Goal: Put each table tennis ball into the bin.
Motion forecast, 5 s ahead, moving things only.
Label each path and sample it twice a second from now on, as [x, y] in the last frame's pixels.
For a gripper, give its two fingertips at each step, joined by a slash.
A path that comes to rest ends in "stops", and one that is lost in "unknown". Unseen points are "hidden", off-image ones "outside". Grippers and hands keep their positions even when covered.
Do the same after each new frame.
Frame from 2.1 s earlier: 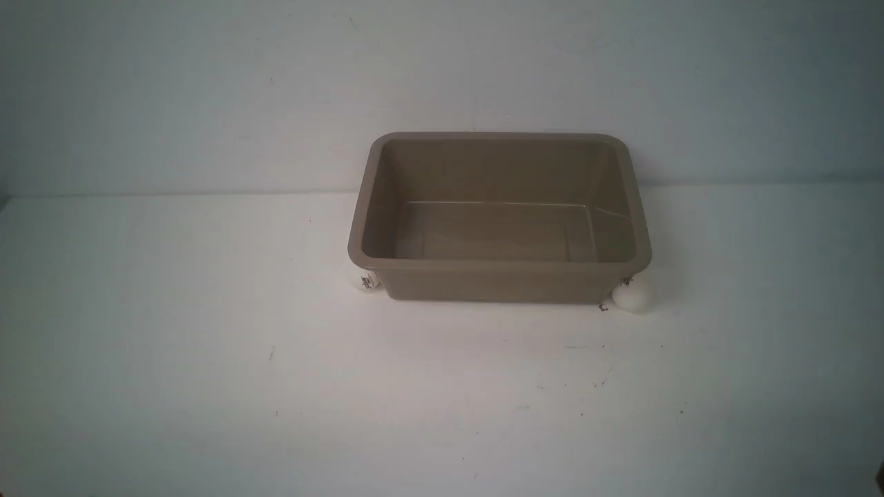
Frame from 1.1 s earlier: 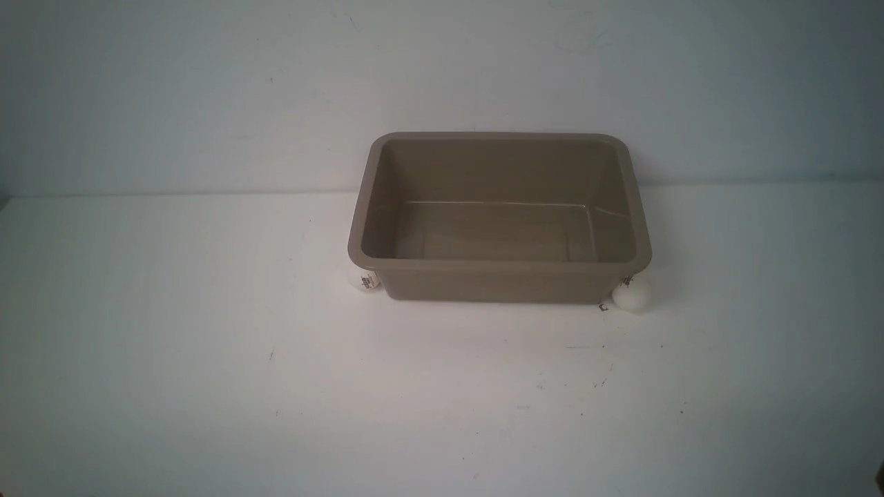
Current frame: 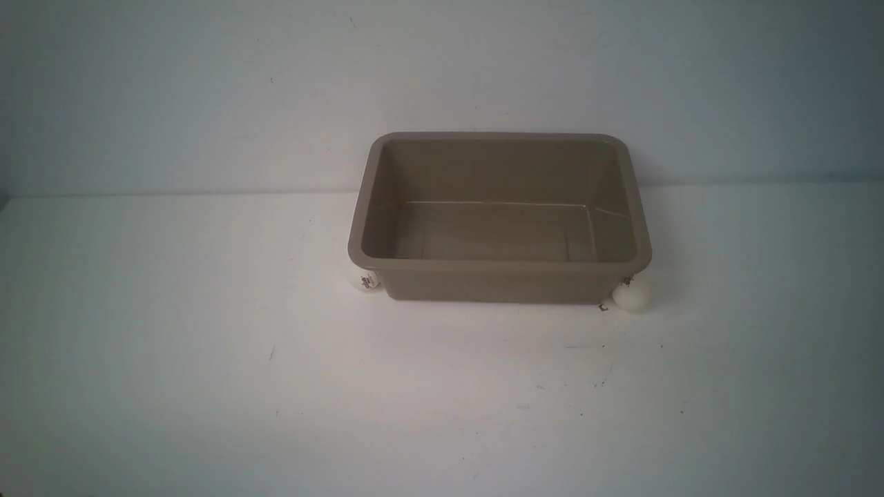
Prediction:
robot's left gripper: outside outside [22, 496]/[96, 495] [1, 441]/[53, 423] [47, 399]/[117, 417] [39, 367]/[106, 392] [39, 354]/[107, 378] stops
robot's right gripper: outside outside outside outside outside [804, 354]/[866, 311] [719, 274]/[762, 237] [684, 286]/[714, 248] [656, 298]/[681, 260] [643, 306]/[670, 272] [634, 294]/[664, 264]

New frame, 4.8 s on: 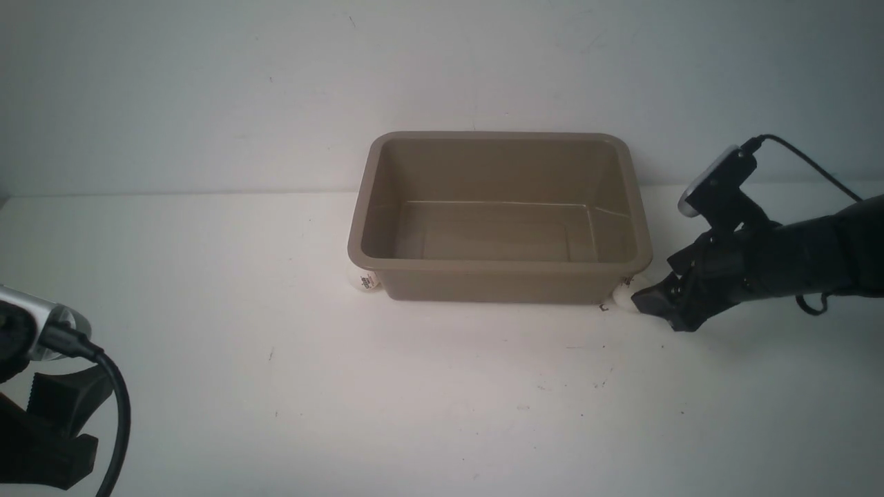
white table tennis ball: [631, 293] [631, 293] [631, 292] [646, 272] [659, 238] [615, 213] [594, 247] [477, 233] [410, 214] [405, 226] [409, 251]
white table tennis ball: [365, 276] [365, 276] [365, 276] [363, 276] [354, 276] [343, 277] stops
robot's right gripper: [638, 301]/[667, 269] [627, 301]/[657, 273] [624, 296]/[649, 276] [633, 287]/[652, 270] [679, 252]/[699, 230] [610, 225]/[630, 203] [598, 199]/[628, 173] [676, 191]/[711, 165] [667, 226]/[696, 203] [654, 187]/[682, 175] [709, 116]/[742, 107]

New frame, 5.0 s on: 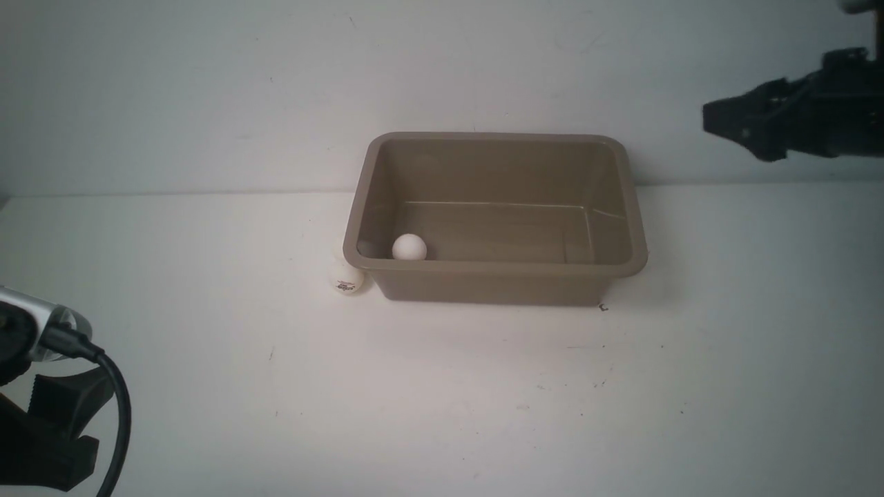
robot's right gripper: [709, 116]/[742, 107] [745, 182]/[776, 173] [690, 226]/[717, 200] [667, 241]/[694, 216] [660, 255]/[687, 228] [744, 162]/[789, 155] [653, 152]/[676, 161] [721, 251]/[756, 232] [719, 195]/[754, 171] [791, 118]/[834, 104] [728, 193]/[755, 192]

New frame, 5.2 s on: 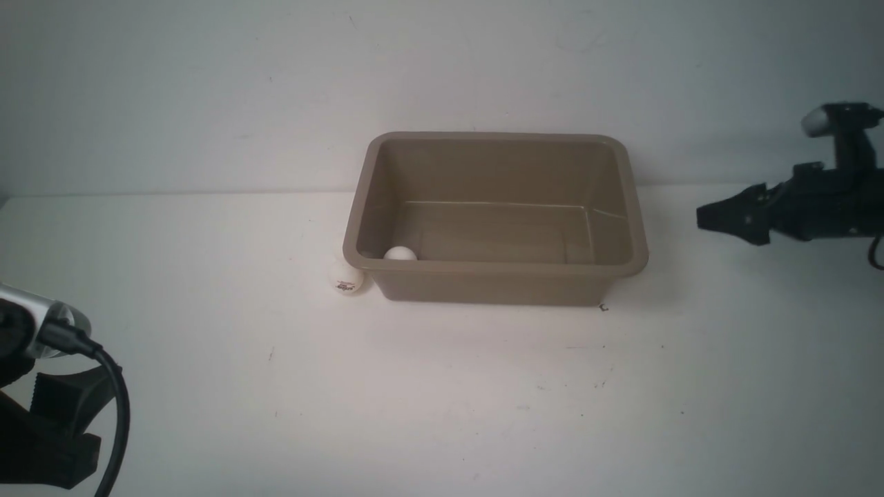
robot's right gripper: [701, 217]/[727, 211] [663, 240]/[688, 215] [656, 250]/[675, 218] [629, 263]/[648, 231] [627, 247]/[650, 220] [621, 243]/[646, 219] [621, 244]/[646, 221] [613, 262]/[637, 241] [613, 258]/[631, 241] [653, 226]/[672, 209] [610, 198]/[623, 179]

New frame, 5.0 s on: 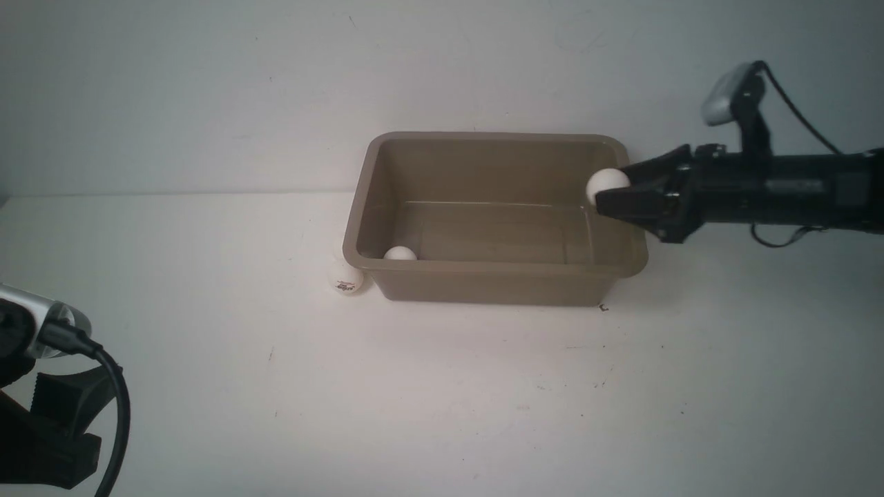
white table tennis ball: [401, 262] [401, 262] [401, 261] [402, 257] [405, 251] [408, 246] stops
white table tennis ball: [608, 189] [570, 219] [551, 232] [535, 214] [528, 210] [522, 206] [537, 207] [540, 206] [525, 207] stops
white table tennis ball: hidden hidden hidden hidden hidden hidden hidden hidden hidden [645, 169] [586, 161]
robot's right gripper: [601, 198]/[614, 179] [562, 211]/[582, 184] [697, 174]/[724, 145] [690, 215]/[711, 186] [631, 222]/[649, 194] [627, 224]/[644, 195] [612, 226]/[630, 198] [611, 221]/[629, 195] [615, 219]/[630, 198] [643, 150]/[660, 127] [567, 166]/[577, 146]

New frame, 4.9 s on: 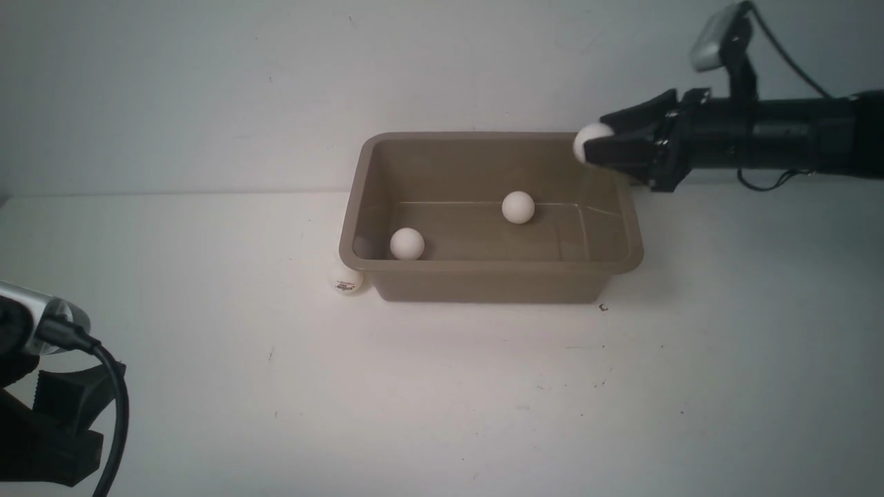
white table tennis ball: [595, 144] [548, 229] [542, 229] [536, 229] [520, 230] [504, 229] [496, 227] [500, 226] stops
robot's left gripper: [48, 355]/[115, 376] [49, 355]/[116, 376] [53, 355]/[120, 375] [60, 344]/[126, 362] [124, 262]/[181, 276] [180, 171]/[231, 187] [255, 222]/[294, 240] [292, 245]/[324, 267] [316, 254]/[334, 293] [320, 263]/[343, 291] [334, 261]/[359, 286]
robot's right gripper: [586, 148]/[598, 128] [548, 169]/[567, 147] outside outside outside [733, 131]/[783, 86] [854, 163]/outside outside outside stops

